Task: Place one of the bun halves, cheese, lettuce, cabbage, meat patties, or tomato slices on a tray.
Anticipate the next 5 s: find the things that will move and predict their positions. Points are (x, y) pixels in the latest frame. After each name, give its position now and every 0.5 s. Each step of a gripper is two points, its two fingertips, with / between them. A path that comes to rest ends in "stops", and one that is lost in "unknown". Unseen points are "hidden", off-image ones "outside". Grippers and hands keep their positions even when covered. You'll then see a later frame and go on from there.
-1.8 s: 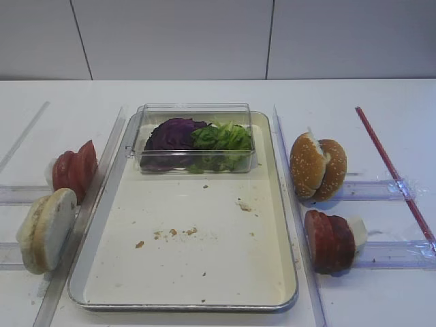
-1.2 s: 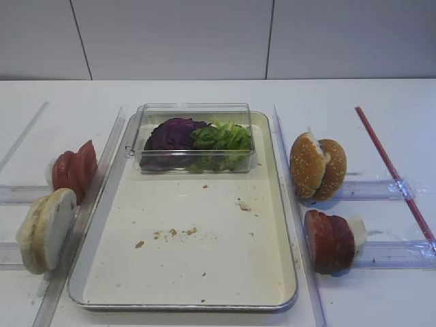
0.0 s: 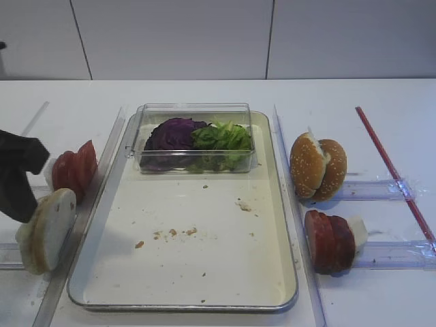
plain bun half: (54, 230) (54, 230) (55, 230) (56, 230) (57, 230) (66, 220) (75, 209) (133, 200) (189, 209) (204, 216) (204, 217)
robot's left gripper: outside/(12, 214) (28, 223)/(60, 227) (49, 215)/(79, 219) (53, 222)/(75, 225) (53, 223)/(58, 224) (52, 222)/(58, 223) (55, 206)/(61, 207) (135, 192)/(139, 191) (185, 204)/(188, 203) (202, 213)/(205, 213) (201, 214)/(203, 214)

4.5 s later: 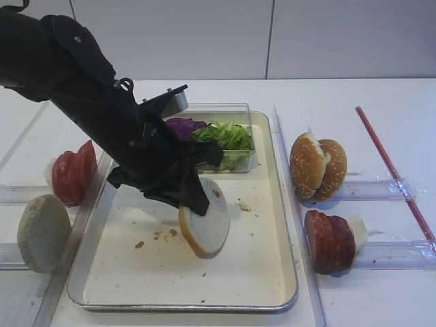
plain bun half: (204, 217) (204, 217) (200, 221) (197, 226) (195, 229) stops
robot's left gripper: (202, 213)/(205, 213) (200, 214)/(202, 213) (190, 212)/(194, 211) (174, 220)/(195, 214) (162, 225)/(185, 220) (131, 183)/(155, 182) (91, 143)/(116, 146) outside/(7, 134) outside outside outside

